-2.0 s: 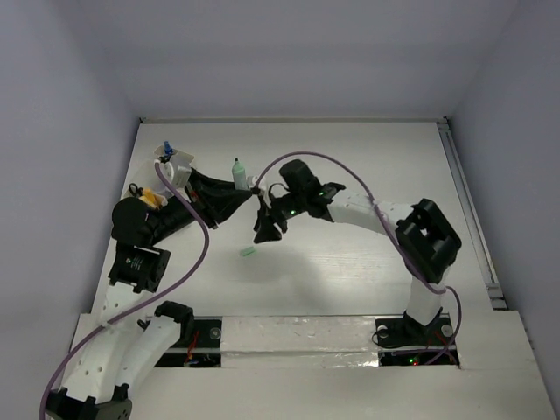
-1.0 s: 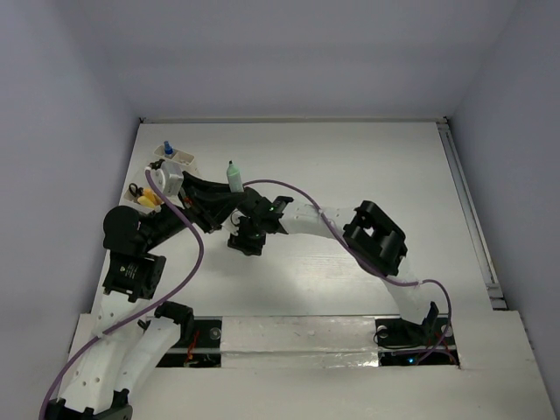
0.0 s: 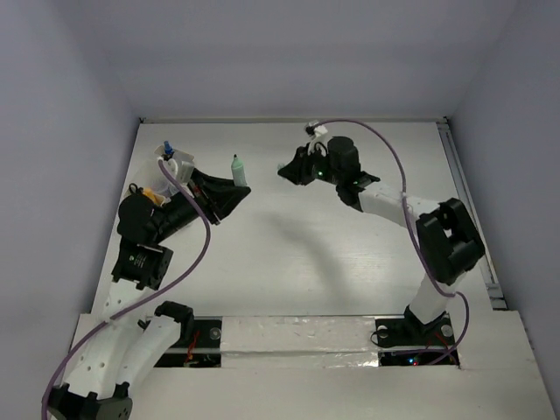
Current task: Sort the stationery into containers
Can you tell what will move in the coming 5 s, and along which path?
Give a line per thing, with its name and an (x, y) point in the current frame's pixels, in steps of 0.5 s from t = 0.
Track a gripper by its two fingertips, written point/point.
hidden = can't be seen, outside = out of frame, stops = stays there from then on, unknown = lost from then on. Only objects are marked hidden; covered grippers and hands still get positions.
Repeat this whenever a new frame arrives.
green highlighter body: (239, 177) (255, 181) (259, 182) (261, 183) (260, 183) (257, 182) (255, 180) stops
green highlighter cap: (283, 169) (277, 130) (263, 138) (256, 141) (252, 145) (254, 145) (253, 145) (250, 145) (247, 150) stops
robot's left gripper: (247, 183)/(250, 186) (261, 191)/(263, 193) (266, 192)/(267, 194) (267, 193)/(268, 195) (266, 192)/(267, 194) (263, 191)/(265, 194) (261, 189)/(263, 191) (262, 189)/(263, 191) (260, 188)/(262, 190) (259, 185)/(261, 187) (259, 181)/(261, 184)
robot's right gripper: (277, 173)/(280, 171) (273, 130)/(274, 129) (260, 136)/(259, 136) (254, 139)/(252, 138) (252, 142)/(250, 140) (252, 143)/(250, 142) (252, 144)/(250, 143) (247, 143)/(245, 142) (244, 150)/(243, 148) stops

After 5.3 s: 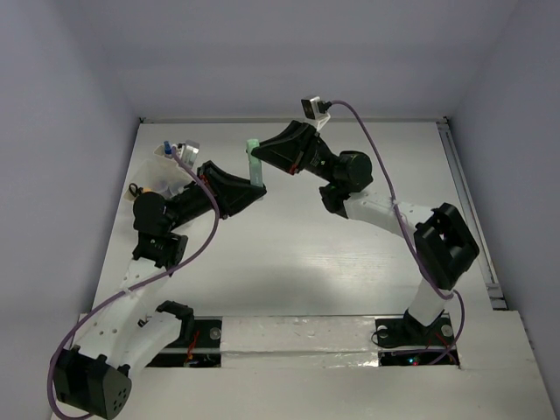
green highlighter body: (256, 175) (261, 176) (265, 176) (260, 182) (250, 189) (205, 185) (196, 188) (239, 190) (240, 192) stops
green highlighter cap: (254, 150) (261, 151) (269, 153) (260, 159) (243, 170) (199, 169) (169, 168) hidden hidden hidden hidden
robot's left gripper: (263, 184)/(264, 186) (265, 184)/(265, 187) (273, 185)/(273, 187) (263, 189)/(264, 190) (211, 182)/(231, 197) (149, 180)/(185, 185) (163, 168)/(199, 163) (209, 167)/(230, 163) (221, 171)/(238, 167) (221, 176)/(234, 173) (228, 172)/(234, 171)
robot's right gripper: (250, 154)/(247, 152) (254, 157)/(250, 154) (268, 159)/(265, 157) (249, 161)/(246, 160) (242, 168)/(240, 168) (195, 157)/(194, 155) (184, 184)/(185, 182) (225, 174)/(225, 172) (227, 184)/(226, 182) stops

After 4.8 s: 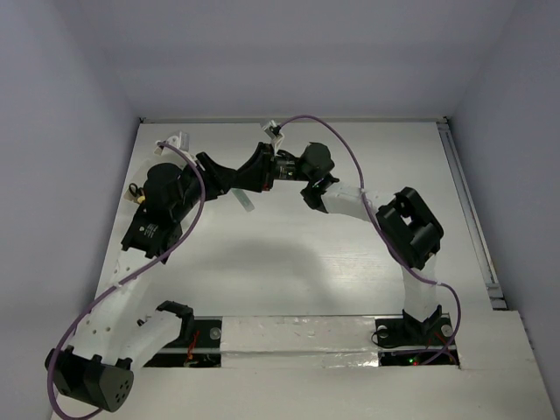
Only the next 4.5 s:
green highlighter body: (241, 195) (242, 196) (233, 195) (203, 192) hidden hidden hidden (149, 196) (151, 201) (152, 202)
robot's left gripper: (224, 174)/(234, 171) (229, 173)/(234, 171) (218, 171)/(224, 169) (177, 169)/(182, 166) (130, 176)/(136, 171) (118, 173)/(123, 168) (126, 176)/(131, 171) (129, 181)/(141, 171) (128, 178)/(153, 161) (141, 160)/(176, 156)
robot's right gripper: (227, 182)/(227, 179) (228, 182)/(228, 179) (237, 186)/(237, 178) (251, 185)/(250, 176) (263, 182)/(261, 177) (262, 186)/(259, 184) (262, 185)/(260, 184) (265, 186)/(261, 183) (268, 189)/(264, 183) (305, 168)/(311, 137)

